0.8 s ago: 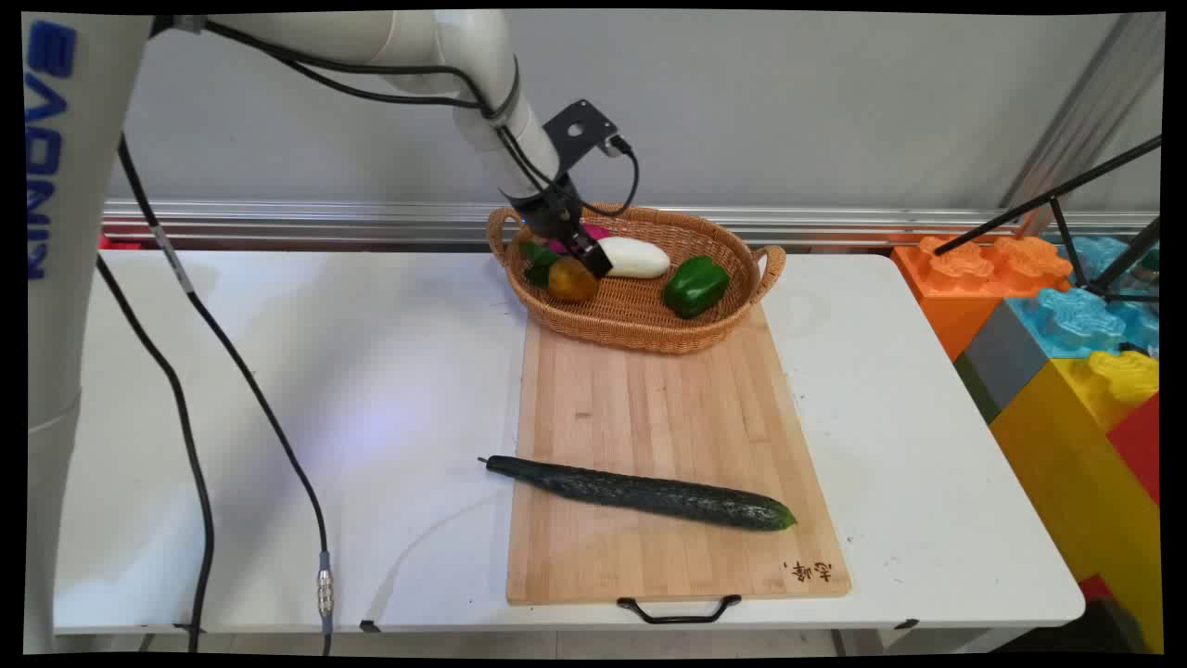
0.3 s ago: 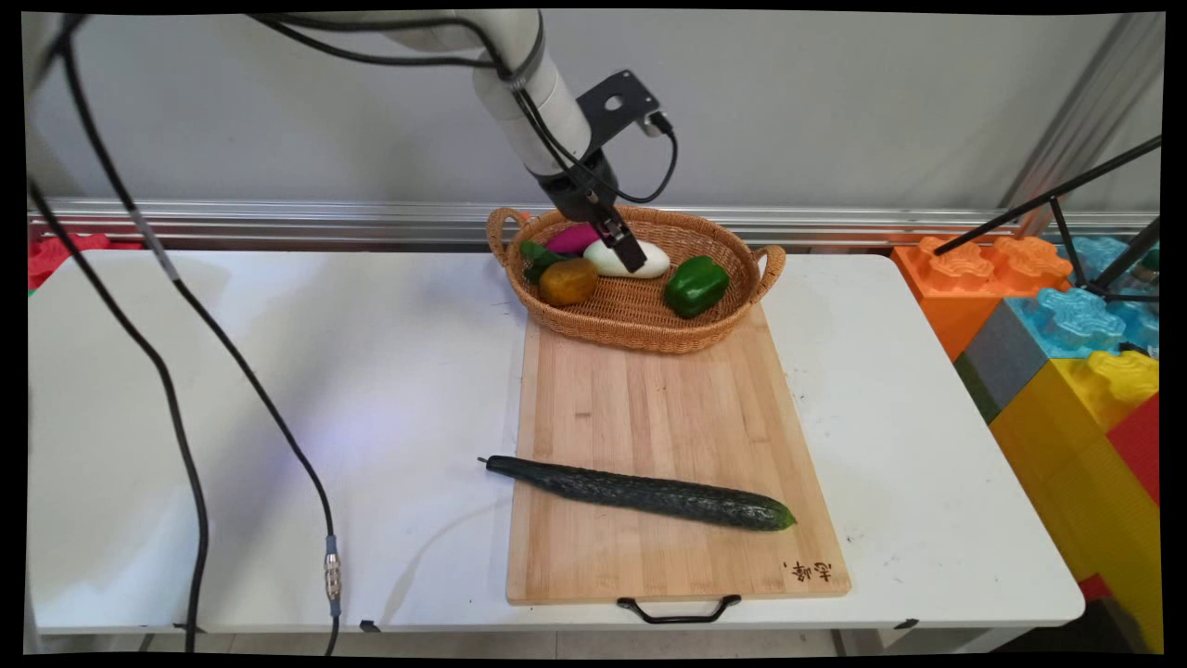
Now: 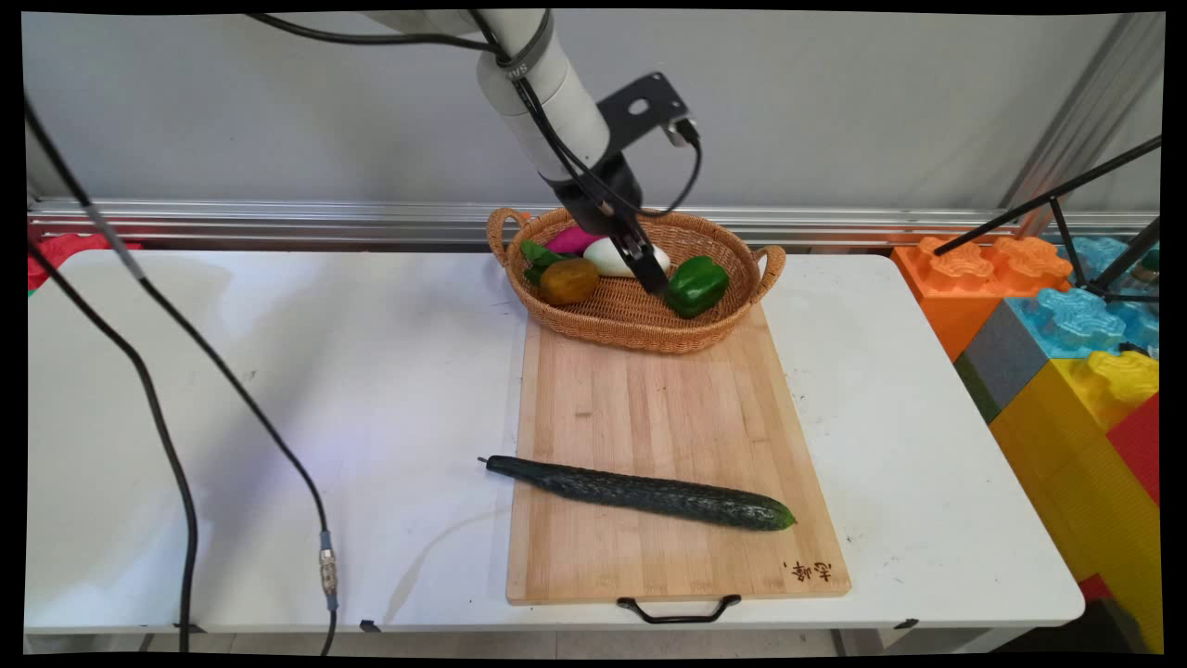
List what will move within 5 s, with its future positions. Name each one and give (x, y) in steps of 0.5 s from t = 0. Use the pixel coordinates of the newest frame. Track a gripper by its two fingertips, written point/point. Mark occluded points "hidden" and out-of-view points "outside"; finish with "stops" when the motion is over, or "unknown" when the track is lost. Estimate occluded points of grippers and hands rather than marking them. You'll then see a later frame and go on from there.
green cucumber: (645, 494) (645, 494) (645, 494) (645, 494) (645, 496) (651, 493) (671, 449) (676, 339) (661, 265) stops
robot gripper: (658, 291)/(651, 260) (666, 392)/(669, 332) (650, 482)/(663, 408) (659, 517)/(672, 450) (663, 521)/(672, 480) (670, 514)/(677, 481) (700, 464)/(704, 435) (722, 345)/(718, 320) (707, 262)/(699, 240) stops

